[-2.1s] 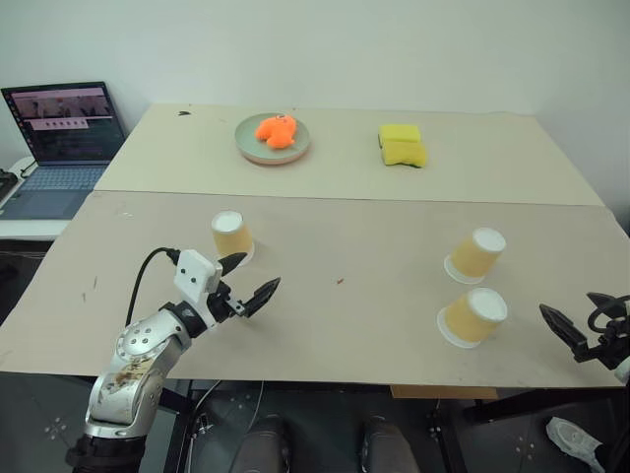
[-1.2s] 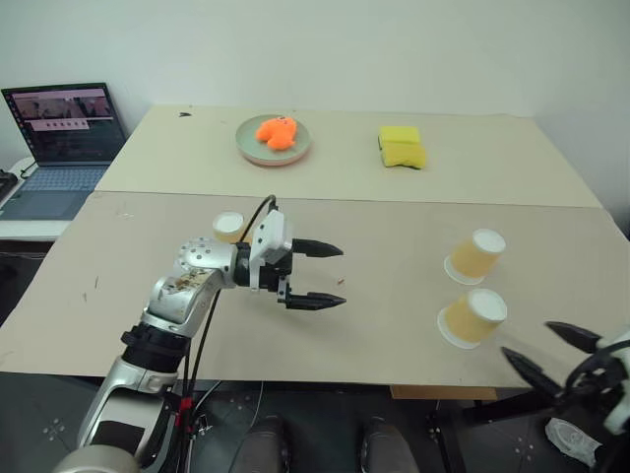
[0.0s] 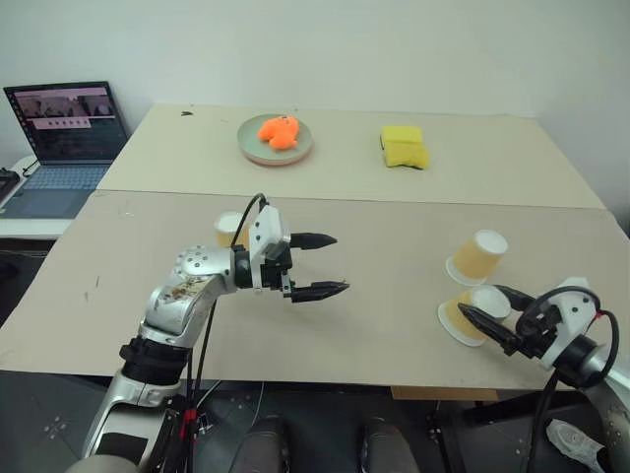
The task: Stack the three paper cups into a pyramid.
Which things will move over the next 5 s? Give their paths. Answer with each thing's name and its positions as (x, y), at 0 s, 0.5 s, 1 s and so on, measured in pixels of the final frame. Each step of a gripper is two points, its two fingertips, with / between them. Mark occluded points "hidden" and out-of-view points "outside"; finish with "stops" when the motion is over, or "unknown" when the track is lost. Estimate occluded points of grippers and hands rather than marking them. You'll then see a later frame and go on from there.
yellow paper cup: (472, 315) (386, 285) (321, 264) (314, 266) (309, 268) stops
yellow paper cup: (474, 256) (474, 256) (474, 256) (474, 256) (474, 256) (474, 256) (475, 256) (476, 255) (463, 253) (411, 261) (360, 269)
left gripper: (338, 240)/(349, 285) (290, 232)/(315, 271) (272, 221)/(304, 257) (299, 213)/(328, 249) (326, 204)/(351, 240) (360, 213)/(376, 258) (386, 222)/(395, 273) (378, 224)/(391, 273) (353, 220)/(374, 262) (319, 213)/(347, 252) (284, 206)/(319, 241)
right gripper: (491, 286)/(458, 304) (395, 255)/(373, 280) (342, 228)/(327, 258) (382, 216)/(361, 243) (441, 209)/(412, 234) (483, 235)/(449, 254) (516, 251)/(477, 266) (506, 234)/(471, 247) (481, 227)/(456, 240) (421, 232)/(404, 253) (361, 238)/(353, 265)

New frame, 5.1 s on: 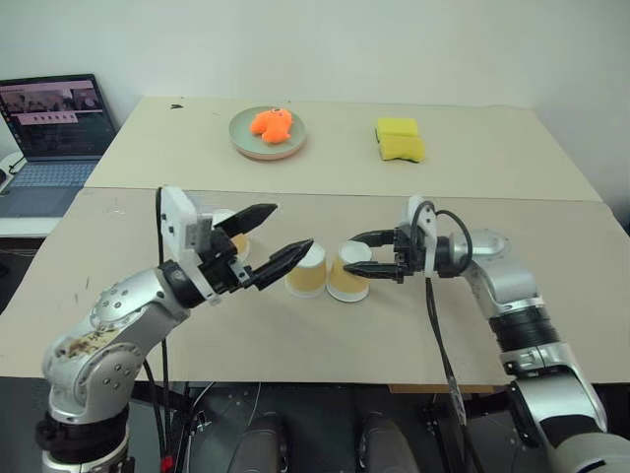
yellow paper cup: (232, 236) (232, 236) (232, 236) (232, 236) (232, 236) (232, 236) (235, 236) (240, 235) (245, 224) (309, 204) (342, 221)
left gripper: (278, 205)/(314, 239) (257, 237)/(291, 269) (248, 254)/(280, 285) (242, 239)/(275, 267) (213, 225)/(249, 244) (195, 221)/(234, 233) (212, 219)/(249, 232) (222, 210)/(257, 224) (230, 197)/(260, 209) (301, 171)/(326, 197) (344, 183)/(358, 216)
right gripper: (348, 239)/(343, 267) (346, 239)/(341, 267) (350, 238)/(343, 268) (377, 229)/(367, 260) (410, 211)/(396, 240) (418, 199)/(398, 228) (426, 196)/(404, 224) (431, 196)/(407, 223) (433, 195)/(409, 222) (436, 228)/(415, 256) (442, 250)/(422, 283)

